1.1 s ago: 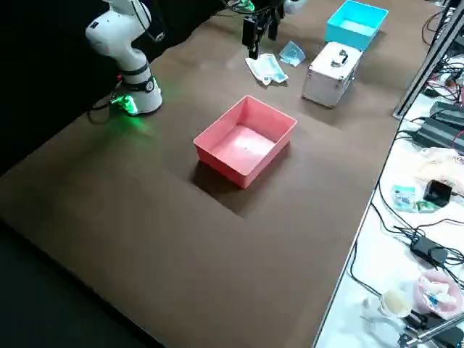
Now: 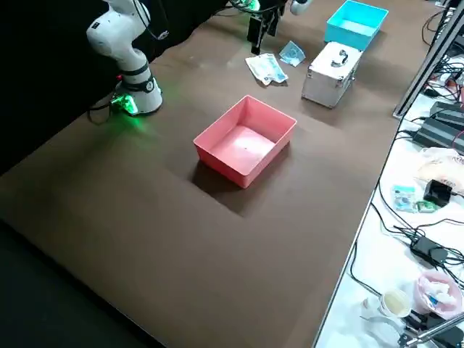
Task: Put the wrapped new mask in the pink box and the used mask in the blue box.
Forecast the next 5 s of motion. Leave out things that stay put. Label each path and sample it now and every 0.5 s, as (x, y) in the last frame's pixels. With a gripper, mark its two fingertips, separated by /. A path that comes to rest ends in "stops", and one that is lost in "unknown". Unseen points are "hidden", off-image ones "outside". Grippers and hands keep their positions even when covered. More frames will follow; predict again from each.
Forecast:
folded light blue mask: (292, 54) (292, 54) (292, 54) hidden hidden hidden hidden hidden (361, 15) (354, 26) (353, 26)
robot's left gripper: outside (336, 3)/outside (306, 29)/(313, 22) (290, 50)/(296, 44) (290, 51)/(291, 49) (294, 44)/(294, 44) (328, 5)/(328, 5) outside (357, 11)/(358, 11) (353, 20)/(354, 19) (355, 21)/(359, 16)
robot's right gripper: (257, 54)/(272, 36) (256, 64)/(267, 47) (273, 72)/(282, 53) (276, 83)/(284, 66) (274, 87)/(278, 70) (275, 91)/(279, 73) (275, 85)/(279, 68) (274, 82)/(279, 65) (273, 87)/(278, 71) (270, 84)/(274, 70) (268, 81)/(271, 70)

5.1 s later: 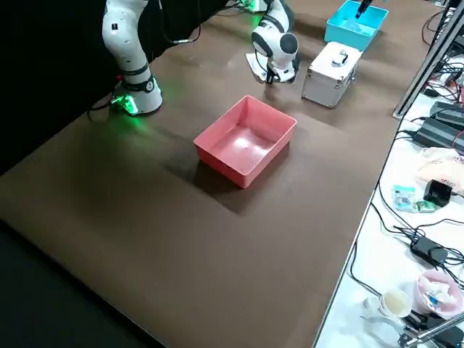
wrapped mask in white packet: (267, 67) (266, 67) (265, 67) (262, 61) (260, 80) (258, 104) (256, 128) (253, 138) (250, 145) stops
robot's left gripper: (357, 18)/(362, 13) outside outside outside outside outside outside outside outside outside outside
robot's right gripper: (268, 81)/(271, 70) (267, 77)/(268, 74) (265, 76)/(265, 76) (266, 62)/(266, 62) (274, 70)/(274, 69) (271, 92)/(272, 91) (256, 111)/(257, 111) (253, 135)/(253, 135) (240, 143)/(251, 140) (244, 131)/(268, 120) (241, 112)/(264, 95)

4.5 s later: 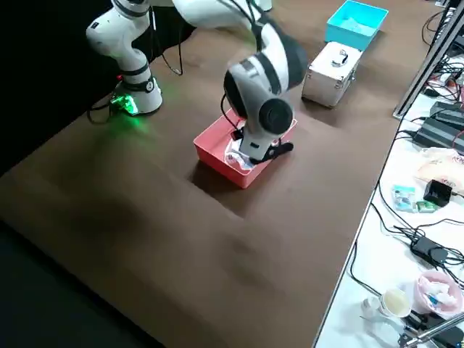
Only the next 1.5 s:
robot's right gripper: (243, 132)/(267, 122) (241, 115)/(264, 98) (246, 82)/(265, 65) (250, 66)/(267, 46)

